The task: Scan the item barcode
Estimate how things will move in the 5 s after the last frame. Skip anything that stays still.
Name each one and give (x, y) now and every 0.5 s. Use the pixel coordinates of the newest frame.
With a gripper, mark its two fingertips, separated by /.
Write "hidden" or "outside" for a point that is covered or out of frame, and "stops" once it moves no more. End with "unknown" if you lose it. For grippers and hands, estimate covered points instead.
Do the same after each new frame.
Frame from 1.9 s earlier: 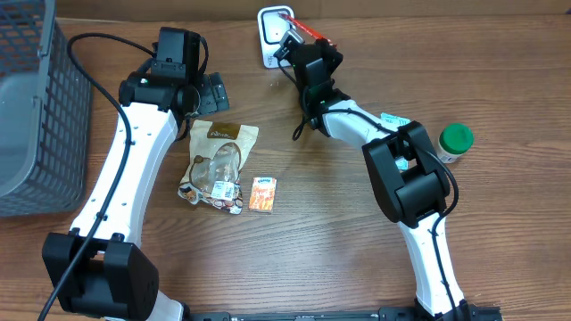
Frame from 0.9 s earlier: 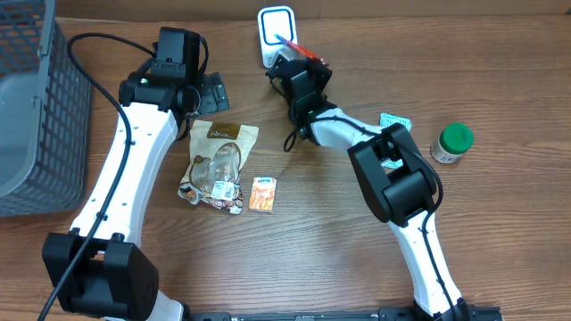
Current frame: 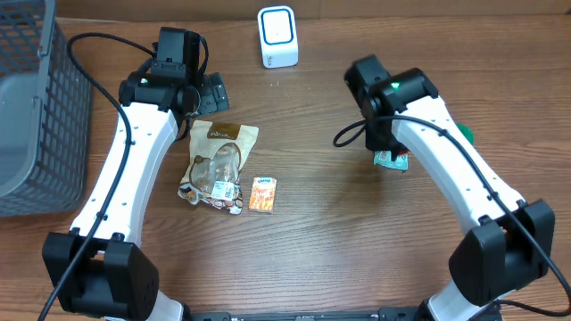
red stick packet: (394, 150) (387, 172) stops
robot's right gripper: (406, 145)/(406, 145) (370, 156)/(404, 157) (289, 163)/(317, 163) (275, 194)/(290, 195) (276, 192)/(285, 193) (279, 187)/(288, 188) (278, 194)/(287, 195) (276, 194)/(281, 195) (272, 192)/(284, 193) (275, 198)/(283, 199) (275, 202)/(279, 203)

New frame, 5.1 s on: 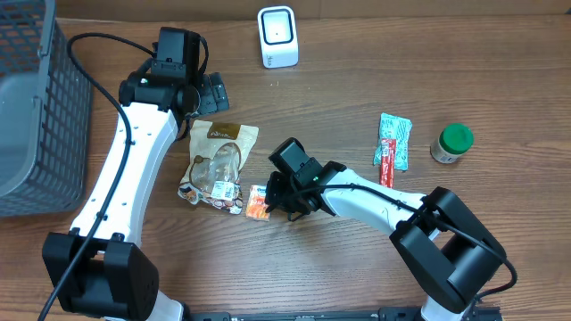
orange tissue pack: (259, 202) (257, 210) (264, 212) (287, 210) (309, 215) (309, 200) (309, 178) (308, 165) (306, 156) (305, 145) (301, 138)
robot's right gripper: (276, 203)/(276, 204) (276, 204)/(276, 204) (269, 209)/(269, 209) (301, 193)/(301, 193) (322, 204)/(322, 204) (322, 196)/(322, 196) (324, 158)/(324, 158) (323, 152)/(323, 152) (322, 140)/(322, 140) (323, 132)/(323, 132) (318, 122)/(318, 122)

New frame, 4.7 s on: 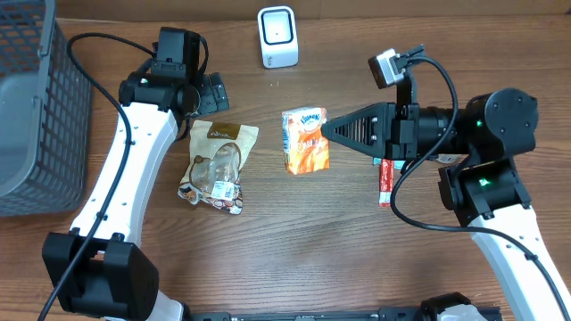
orange tissue pack: (305, 140) (298, 137) (300, 141) (308, 138) (312, 70) (309, 68) (314, 87) (319, 87) (314, 92) (318, 105) (319, 107)
robot's right gripper: (324, 128)/(324, 128) (314, 127)/(314, 127) (315, 140)/(315, 140) (322, 146)/(322, 146) (334, 86)/(334, 86) (318, 20)/(318, 20) (299, 49)/(306, 47) (384, 63)/(400, 66) (332, 78)/(347, 79) (338, 134)/(344, 134) (330, 100)/(352, 97)

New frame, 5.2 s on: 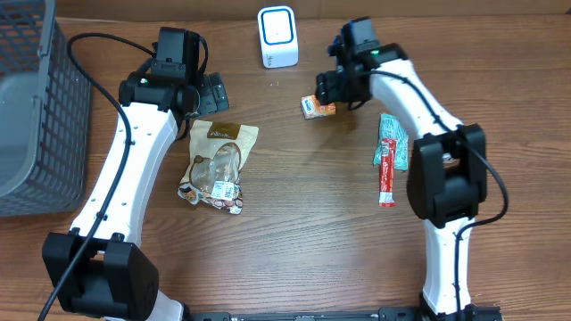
orange tissue pack: (319, 106) hidden hidden (316, 91) (328, 132) (327, 132) (320, 112) (302, 55) (290, 13) (291, 16) hidden
robot's right gripper: (318, 102)/(346, 95) (312, 113)/(333, 106) (297, 58)/(316, 55) (327, 106)/(344, 111) (322, 116)/(351, 121) (342, 135)/(363, 130) (337, 136)/(337, 135) (298, 49)/(299, 49) (310, 39)/(311, 39) (298, 36)/(298, 36) (303, 36)/(303, 36)

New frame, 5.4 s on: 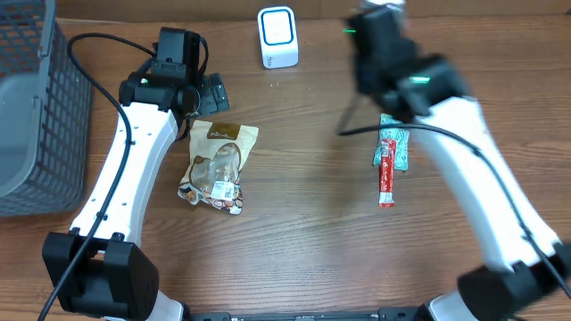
orange tissue pack: hidden (417, 170) (424, 195) (426, 193) stops
beige and brown snack pouch: (218, 166) (218, 166) (218, 166) (218, 166) (222, 166) (234, 166) (239, 166) (239, 166) (255, 163) (262, 162) (263, 162)
robot's right gripper: (398, 76)/(398, 76) (402, 139)/(446, 142) (293, 145)/(324, 144) (228, 183)/(265, 169) (233, 175)/(270, 163) (282, 161)/(323, 158) (254, 140)/(269, 136) (243, 138)/(246, 137) (282, 151)/(282, 151) (294, 172)/(294, 172) (273, 157)/(308, 151)

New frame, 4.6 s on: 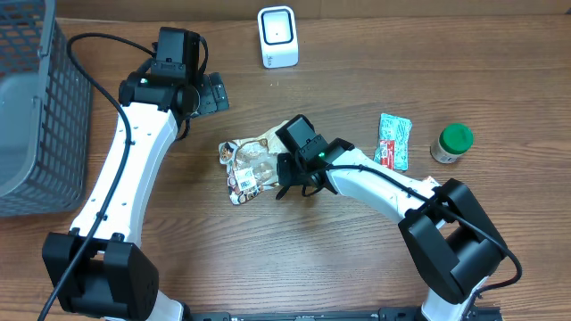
beige and brown snack pouch: (263, 162) (263, 162) (263, 162) (263, 162) (263, 162) (263, 162) (262, 164) (259, 166) (257, 166) (252, 165) (249, 165)
robot's left gripper: (171, 109)/(216, 96) (171, 109)/(216, 96) (179, 124)/(223, 111) (204, 174)/(232, 164) (216, 172)/(242, 163) (223, 174)/(245, 166) (223, 174)/(245, 166) (223, 174)/(245, 166) (224, 173)/(243, 167) stops
robot's right gripper: (293, 176)/(293, 176) (276, 151)/(311, 145) (276, 149)/(317, 143) (276, 149)/(317, 143) (277, 152)/(317, 145) (281, 151)/(321, 144) (276, 167)/(314, 160) (276, 171)/(303, 166) (274, 172)/(296, 169) (266, 173)/(285, 172) (259, 174)/(275, 175)

